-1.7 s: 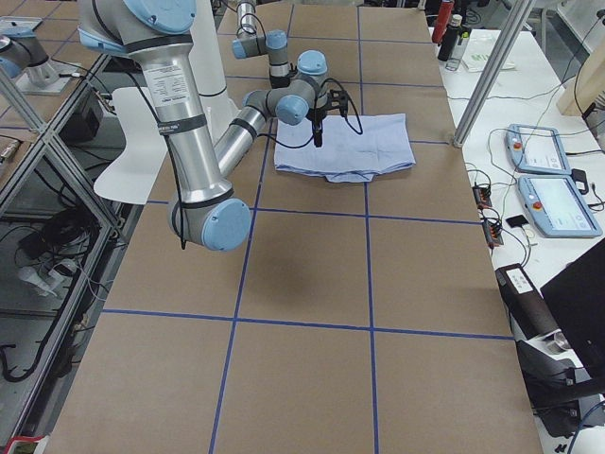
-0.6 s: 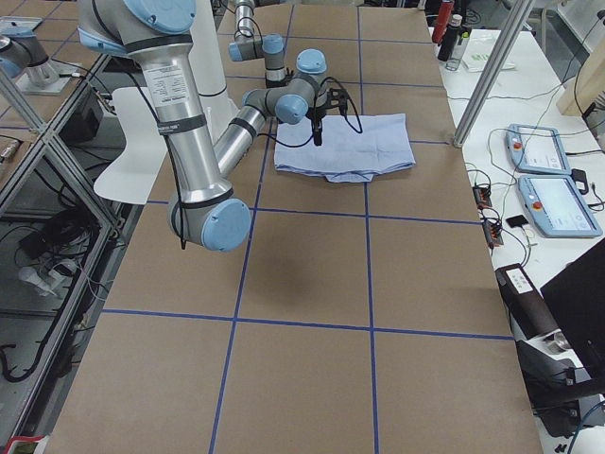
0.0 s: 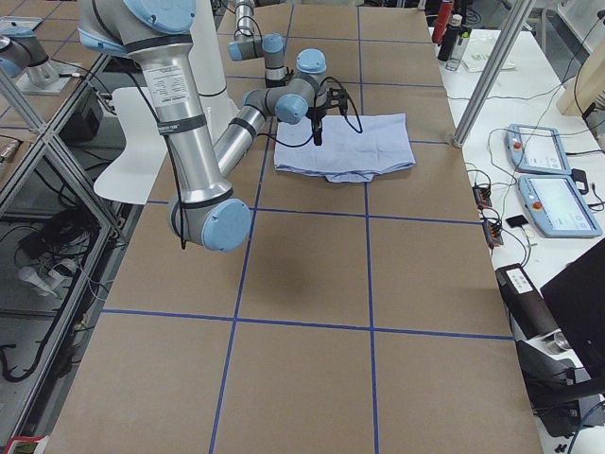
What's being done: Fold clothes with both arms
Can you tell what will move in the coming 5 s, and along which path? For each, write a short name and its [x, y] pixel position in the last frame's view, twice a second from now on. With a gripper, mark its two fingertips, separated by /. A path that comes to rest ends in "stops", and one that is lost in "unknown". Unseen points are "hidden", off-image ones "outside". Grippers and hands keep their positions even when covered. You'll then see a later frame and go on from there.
robot's left gripper: [280, 122]/[281, 123] [281, 121]/[281, 121] [283, 119]/[283, 119] [287, 117]/[287, 117] stops
robot's right gripper: [317, 125]/[319, 145] [317, 125]/[319, 145] [316, 124]/[315, 144] [305, 126]/[299, 145] [293, 134]/[283, 150] [289, 144]/[277, 158] [285, 152]/[272, 164] [284, 156]/[270, 168] [284, 158]/[271, 169] [283, 161]/[277, 166] [284, 162]/[283, 162]

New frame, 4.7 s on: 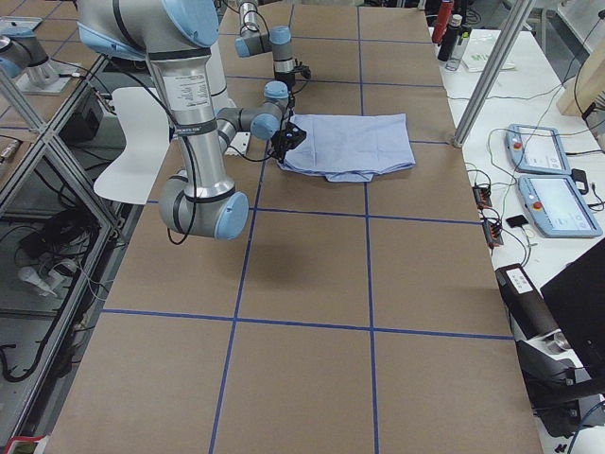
light blue shirt: [346, 146] [340, 145] [334, 144] [327, 143] [316, 142] [304, 141] [307, 142] [312, 143] [316, 145] [321, 147] [328, 147]
robot's left gripper: [291, 116]/[291, 116] [291, 115]/[292, 116] [288, 107]/[288, 107] [276, 96]/[276, 97] [261, 84]/[261, 85] [256, 76]/[256, 76] [282, 70]/[282, 70] [313, 82]/[313, 82] [331, 93]/[331, 93] [349, 108]/[349, 108] [360, 112]/[360, 112]
robot's right gripper: [282, 162]/[281, 164] [284, 158]/[284, 159] [279, 147]/[279, 148] [259, 136]/[259, 137] [242, 124]/[241, 124] [248, 120]/[247, 120] [263, 114]/[263, 115] [293, 116]/[293, 116] [316, 133]/[315, 133] [327, 143]/[327, 143] [335, 149]/[335, 150]

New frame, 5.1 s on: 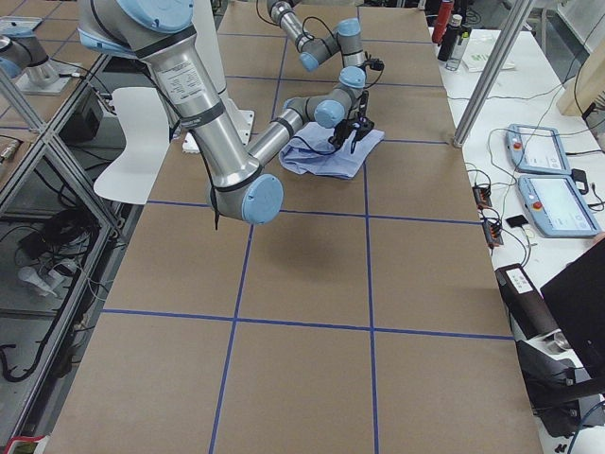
robot's left gripper: [362, 114]/[362, 114] [365, 117]/[365, 118] [367, 116]/[370, 117] [368, 105]/[377, 108] [362, 78]/[367, 82] [366, 39]/[366, 48] [371, 1]/[366, 11] outside outside outside outside/[337, 4]
robot's right gripper: [338, 149]/[338, 150] [343, 153]/[342, 153] [349, 151]/[343, 156] [360, 135]/[347, 150] [374, 130]/[363, 148] [381, 157]/[379, 177] [376, 204]/[383, 228] [357, 258]/[366, 291] [329, 293]/[336, 328] [320, 303]/[325, 339] [320, 307]/[326, 342]

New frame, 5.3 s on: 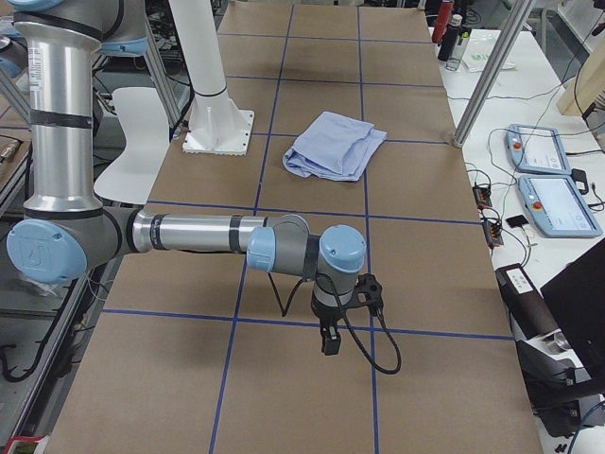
robot's right gripper: [319, 314]/[326, 349] [322, 310]/[326, 345] [324, 300]/[322, 335] [324, 298]/[323, 332] [326, 303]/[326, 337] [328, 302]/[328, 336] stops

